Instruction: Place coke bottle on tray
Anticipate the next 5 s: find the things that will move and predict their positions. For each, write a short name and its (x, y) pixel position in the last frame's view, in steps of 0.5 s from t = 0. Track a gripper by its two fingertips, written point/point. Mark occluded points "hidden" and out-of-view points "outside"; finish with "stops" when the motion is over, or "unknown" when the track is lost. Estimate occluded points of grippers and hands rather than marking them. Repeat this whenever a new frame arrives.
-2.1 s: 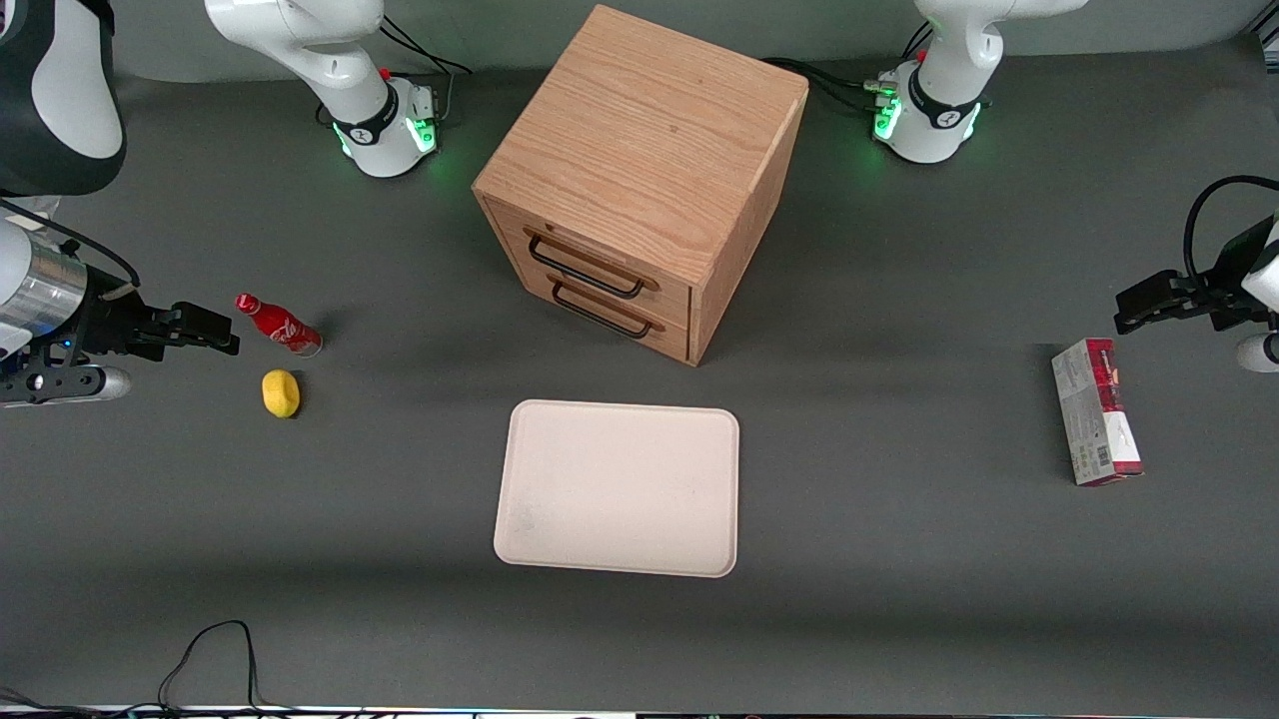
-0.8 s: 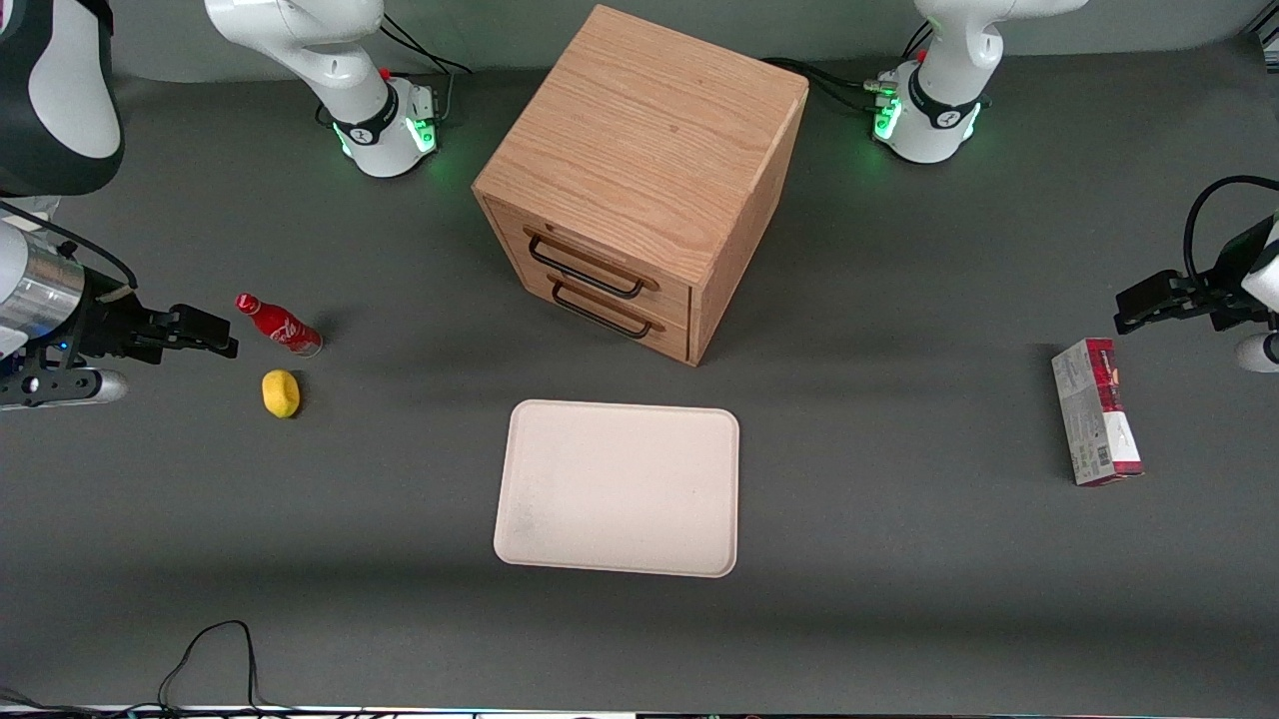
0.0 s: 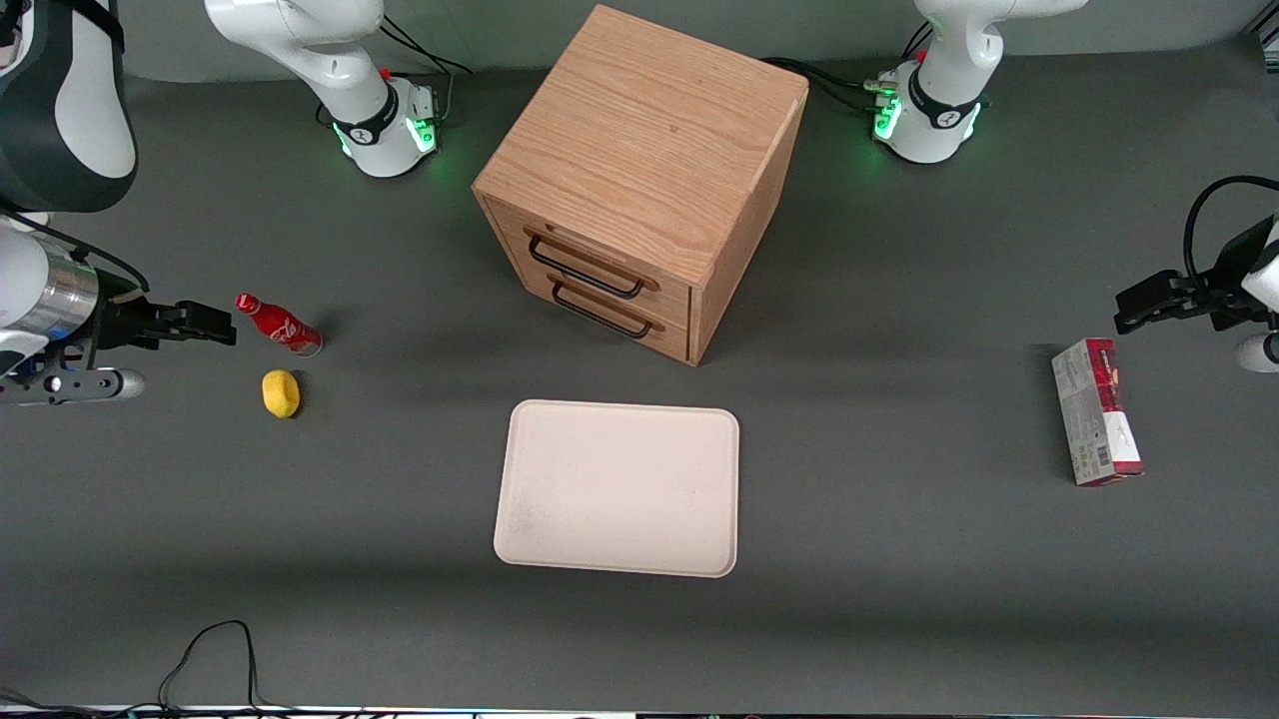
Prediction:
red coke bottle: (280, 326) (280, 326) (280, 326) (280, 326) (280, 326) (280, 326) (280, 326) (280, 326) (279, 326) (263, 332) (203, 346)
gripper: (158, 340)/(229, 337) (84, 295)/(156, 291) (112, 275)/(181, 269) (156, 282)/(218, 276) (194, 303)/(252, 299) (209, 314)/(264, 310) (216, 317)/(270, 313) (228, 318)/(267, 315) (245, 318)/(263, 317) (226, 324)/(244, 322) (149, 340)/(171, 339)

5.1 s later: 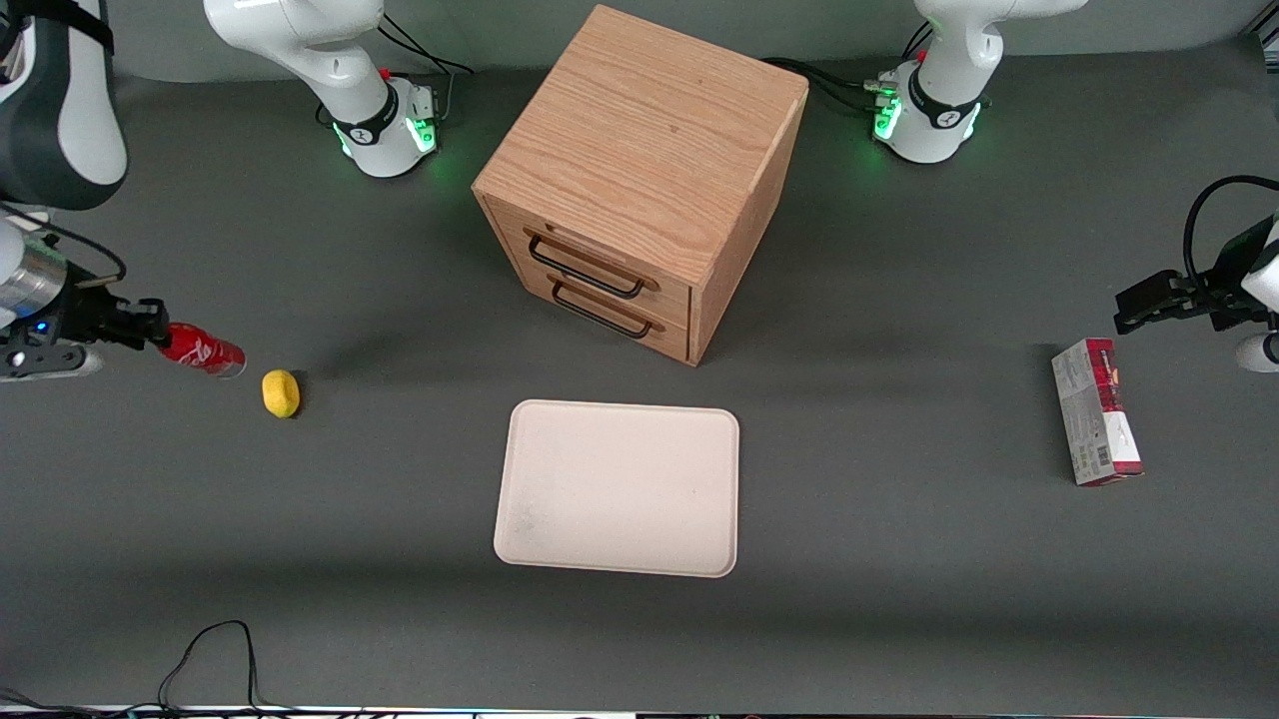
red coke bottle: (196, 347) (262, 413) (328, 478) (393, 530) (448, 552) (477, 547) (500, 541) (516, 537) stops
gripper: (143, 346)/(166, 344) (126, 386)/(150, 384) (264, 471)/(286, 472) (359, 539)/(379, 543) (410, 550)/(429, 556) (439, 544)/(458, 550) (471, 533)/(490, 540) (476, 533)/(506, 544) (463, 525)/(520, 548) (453, 514)/(510, 537) (294, 473)/(363, 485)

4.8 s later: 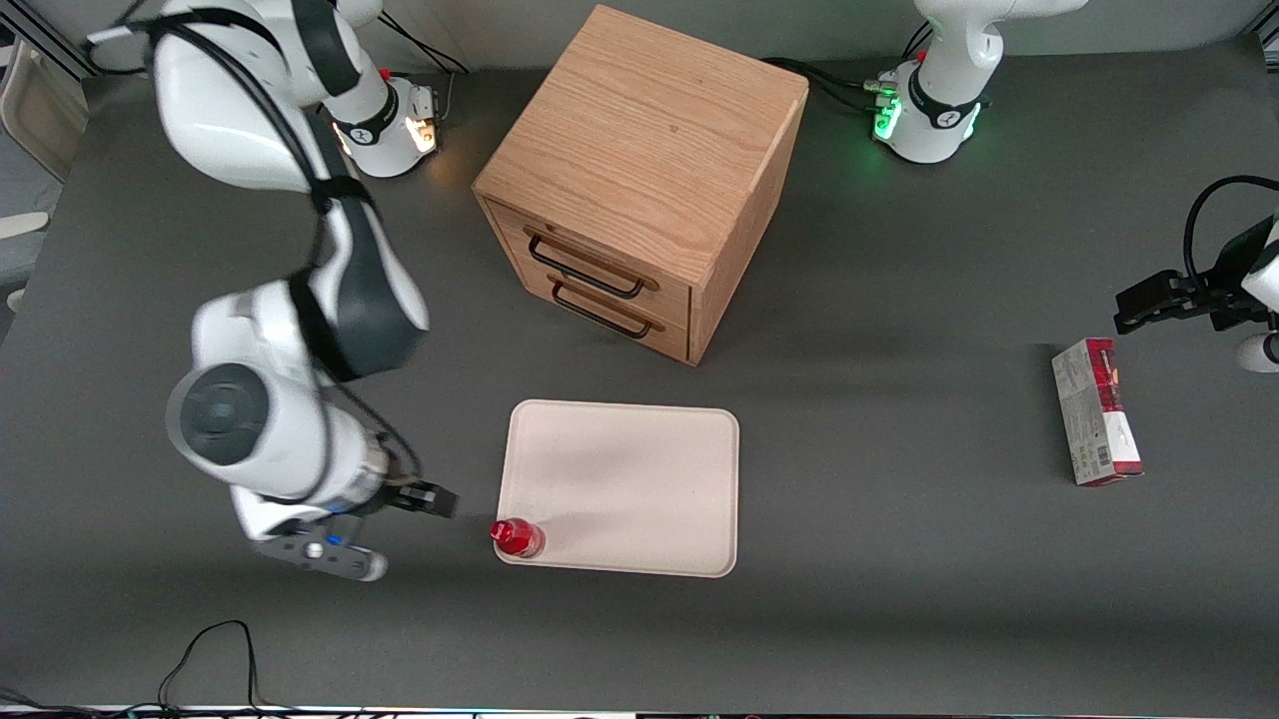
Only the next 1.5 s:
gripper: (372, 489)/(438, 506) (161, 384)/(233, 382) (165, 313)/(238, 302) (160, 300)/(235, 285)

